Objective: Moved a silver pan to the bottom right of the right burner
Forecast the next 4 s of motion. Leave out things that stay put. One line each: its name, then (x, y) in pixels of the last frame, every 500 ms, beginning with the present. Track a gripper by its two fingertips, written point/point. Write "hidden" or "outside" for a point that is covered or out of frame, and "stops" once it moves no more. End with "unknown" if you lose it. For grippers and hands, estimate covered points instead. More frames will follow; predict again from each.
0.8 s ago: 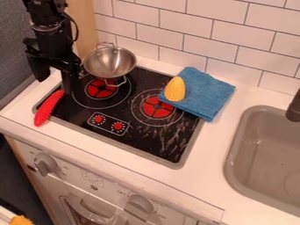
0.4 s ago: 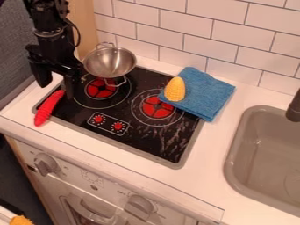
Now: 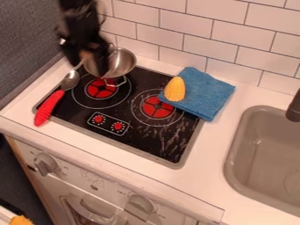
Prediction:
silver pan: (110, 64) (110, 64) (109, 64) (107, 61) (106, 74) (113, 100) (138, 119) (148, 129) (155, 138)
black robot gripper: (75, 65)/(103, 76) (110, 52)/(137, 60) (120, 73)/(140, 77) (121, 70)/(130, 72) (122, 79)/(127, 81) (127, 104)/(133, 106) (157, 133)/(162, 135) (165, 138)/(171, 140) (148, 107)/(175, 129)

